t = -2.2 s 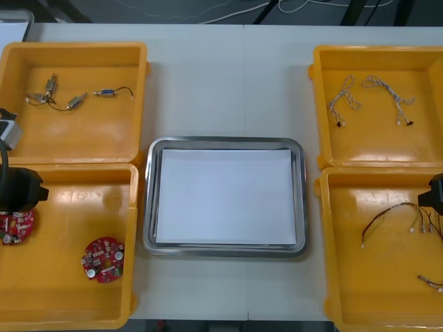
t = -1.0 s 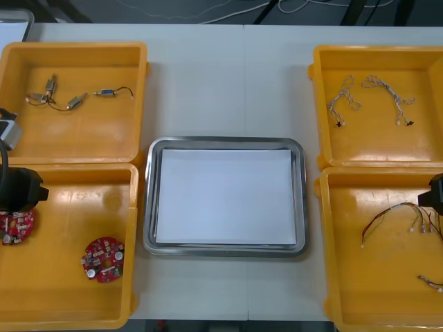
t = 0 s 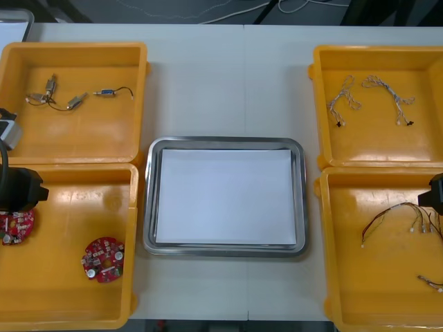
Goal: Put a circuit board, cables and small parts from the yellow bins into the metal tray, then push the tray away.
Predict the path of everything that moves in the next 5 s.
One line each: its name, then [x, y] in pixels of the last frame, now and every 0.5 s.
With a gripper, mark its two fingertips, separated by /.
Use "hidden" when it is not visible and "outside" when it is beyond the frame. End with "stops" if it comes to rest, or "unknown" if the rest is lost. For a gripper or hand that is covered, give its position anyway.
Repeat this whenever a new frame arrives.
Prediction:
robot's left gripper: [45, 195]/[18, 194] [45, 195]/[18, 194] [45, 195]/[18, 194] [46, 196]/[19, 195] [43, 217]/[16, 216] [54, 240]/[27, 241] [82, 253]/[56, 253] [95, 265]/[70, 265] [100, 268]/[76, 268] [100, 269]/[76, 269] [96, 272]/[81, 272]
robot's right gripper: [420, 203]/outside [420, 203]/outside [420, 203]/outside [420, 208]/outside [425, 229]/outside [424, 250]/outside [433, 258]/outside [439, 261]/outside [442, 268]/outside [431, 268]/outside [424, 271]/outside

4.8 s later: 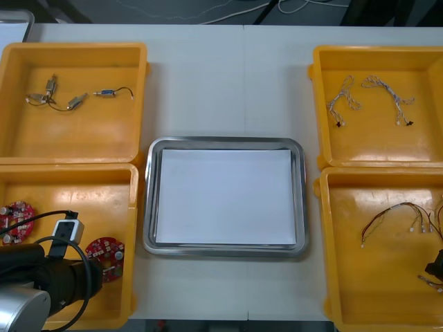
round red circuit board: [104, 260] [94, 255] [84, 251] [73, 246] [69, 246] [65, 245] stops
multicolored wire harness: [440, 250] [439, 249] [437, 248] [436, 247] [427, 249] [418, 252] [410, 254] [407, 254] [402, 252] stops
robot's left gripper: [100, 272]/[76, 272] [92, 272]/[85, 272] [74, 269]/[67, 270] [64, 258]/[57, 258] [51, 254]/[44, 254] [57, 253]/[34, 252] [45, 262]/[20, 261] [57, 261]/[33, 260] [76, 260]/[52, 257] [77, 254]/[55, 252] [77, 256]/[56, 254]
robot's right gripper: [427, 270]/outside [420, 271]/[442, 287] [422, 273]/[438, 285] [430, 280]/[430, 280] [424, 275]/[424, 275] [406, 276]/[406, 276] [390, 278]/[391, 278] [388, 278]/[389, 279] [382, 266]/[402, 285] [401, 248]/[423, 265] [403, 246]/[424, 264]

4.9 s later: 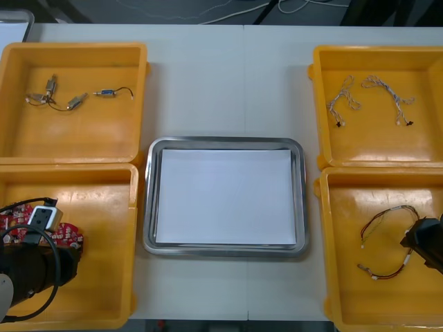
round red circuit board: [62, 245] [62, 245] [60, 244] [60, 244] [61, 240] [56, 221] [56, 188] [70, 185] [92, 188] [117, 193] [141, 199]
multicolored wire harness: [402, 252] [402, 252] [402, 252] [402, 252] [402, 252] [400, 249] [404, 247] [426, 243] [425, 233] [419, 221] [413, 210]
robot's left gripper: [77, 256]/[56, 254] [74, 257]/[56, 255] [67, 257]/[64, 257] [67, 257]/[64, 256] [68, 255]/[66, 255] [57, 244]/[55, 243] [60, 201]/[57, 201] [78, 197]/[76, 197] [99, 205]/[96, 205] [128, 213]/[126, 213] [146, 211]/[143, 211]
robot's right gripper: [403, 244]/[424, 262] [401, 245]/[421, 262] [391, 245]/[410, 261] [390, 249]/[409, 266] [393, 256]/[403, 264] [397, 259]/[398, 260] [406, 257]/[407, 258] [437, 253]/[439, 254] [437, 226]/[438, 227] [431, 222]/[433, 222] [422, 214]/[423, 214]

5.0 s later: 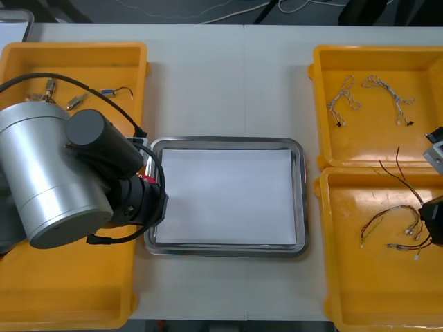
round red circuit board: [141, 199] hidden hidden hidden hidden hidden hidden hidden hidden [184, 216] [184, 216]
multicolored wire harness: [413, 210] [401, 203] [392, 197] [392, 197] [392, 197] [392, 197] [392, 197] [392, 197] [392, 197] [389, 198] [356, 203]
robot's left gripper: [146, 211]/[143, 211] [170, 207]/[168, 207] [184, 222]/[182, 222] [193, 227]/[191, 226] [200, 219]/[198, 219] [198, 221]/[196, 221] [192, 229]/[190, 229] [201, 231]/[181, 228] [195, 232]/[171, 229] [198, 194]/[172, 193] [152, 154]/[126, 155]
robot's right gripper: [422, 214]/[423, 214] [401, 202]/[402, 201] [401, 200]/[402, 200] [401, 200]/[402, 200] [401, 200]/[402, 199] [401, 200]/[402, 199] [401, 200]/[402, 199] [401, 200]/[402, 199] [401, 200]/[402, 199] [400, 201]/[401, 200] [366, 205]/[367, 204]

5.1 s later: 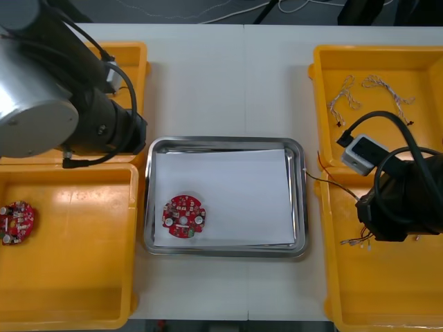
multicolored wire harness: [348, 205] [314, 210] [284, 214] [263, 218] [257, 221] [251, 225] stops
robot's left gripper: [141, 145]/[115, 146] [94, 121]/[67, 121] [75, 114]/[49, 111] [73, 105]/[48, 103] [70, 99]/[46, 99] [59, 102]/[34, 104] [7, 98]/outside [3, 99]/outside [25, 85]/[9, 103] [37, 83]/[25, 101] [35, 80]/[23, 98]
robot's right gripper: [359, 207]/[360, 206] [327, 212]/[328, 211] [295, 215]/[296, 214] [272, 210]/[272, 208] [260, 224]/[260, 222] [254, 231]/[252, 221] [255, 236]/[252, 213] [263, 218]/[263, 193] [284, 194]/[298, 173] [319, 184]/[341, 170] [364, 180]/[388, 171]

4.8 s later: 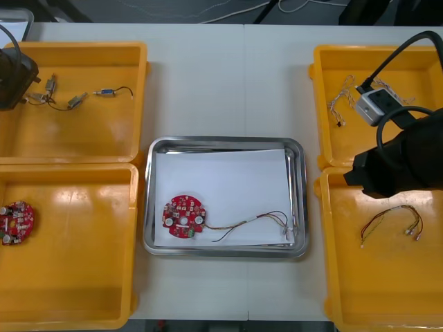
small metal solenoid with wire: [37, 99] [38, 99] [39, 99] [44, 101] [49, 105] [56, 113] [57, 116] stops
small metal solenoid with wire: [73, 103] [73, 103] [73, 103] [73, 104] [73, 108] [75, 119] [75, 121] stops
robot's left gripper: [37, 80]/[25, 99] [36, 83]/[24, 100] [48, 90]/[38, 104] [49, 99]/[48, 100] [52, 106]/[51, 107] [53, 111]/[53, 111] [61, 103]/[45, 119] [52, 103]/[36, 119] [48, 107]/[32, 124] [49, 102]/[33, 119] [49, 99]/[36, 116]
robot's right gripper: [345, 181]/[368, 170] [386, 173]/[413, 167] [411, 164]/[439, 162] [410, 136]/[437, 136] [387, 120]/[412, 118] [374, 113]/[397, 111] [360, 110]/[382, 107] [349, 112]/[369, 110] [336, 119]/[356, 117] [333, 120]/[352, 119] [331, 121]/[349, 121]

